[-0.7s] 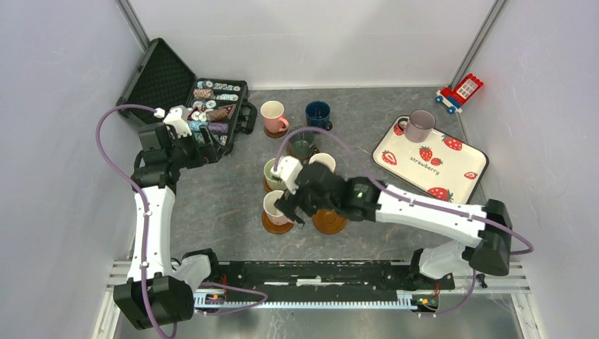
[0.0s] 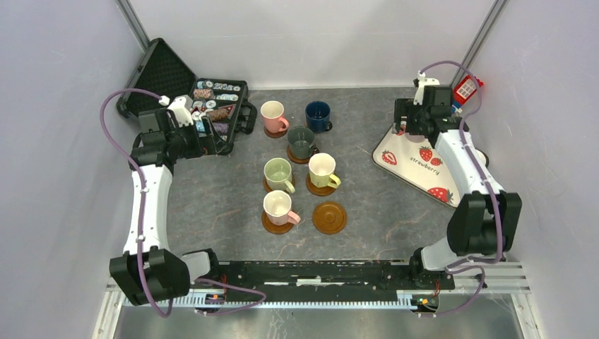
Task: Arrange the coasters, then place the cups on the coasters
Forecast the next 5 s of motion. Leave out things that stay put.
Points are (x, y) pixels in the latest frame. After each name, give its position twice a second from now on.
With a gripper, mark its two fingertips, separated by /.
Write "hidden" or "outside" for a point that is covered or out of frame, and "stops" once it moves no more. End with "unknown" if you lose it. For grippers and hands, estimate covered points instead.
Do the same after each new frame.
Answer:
mauve mug with black handle: (417, 125) (417, 125) (417, 125) (418, 128) (423, 131) (426, 134) (425, 132) (430, 126) (432, 117) (400, 125) (354, 180)
robot's right gripper: (394, 126)/(421, 126) (400, 114)/(423, 124) (404, 113)/(425, 123) (405, 121)/(429, 125) (418, 124)/(444, 122) (413, 131)/(440, 133) (411, 135)/(434, 142) (426, 137)/(432, 138) (432, 141)/(435, 141) (408, 135)/(412, 134) (362, 195)/(364, 192)

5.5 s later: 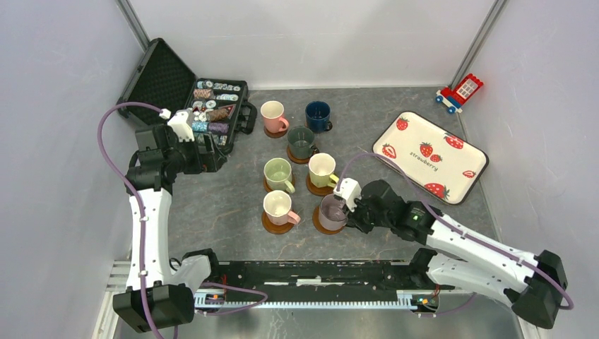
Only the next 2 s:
robot's left gripper: (200, 159)/(225, 158) (201, 163)/(226, 162) (201, 163)/(226, 162) (195, 161)/(221, 163) (221, 148)/(246, 160)
robot's right gripper: (347, 220)/(349, 218) (346, 220)/(348, 217) (339, 225)/(348, 213) (329, 202)/(344, 178) (376, 148)/(401, 135)

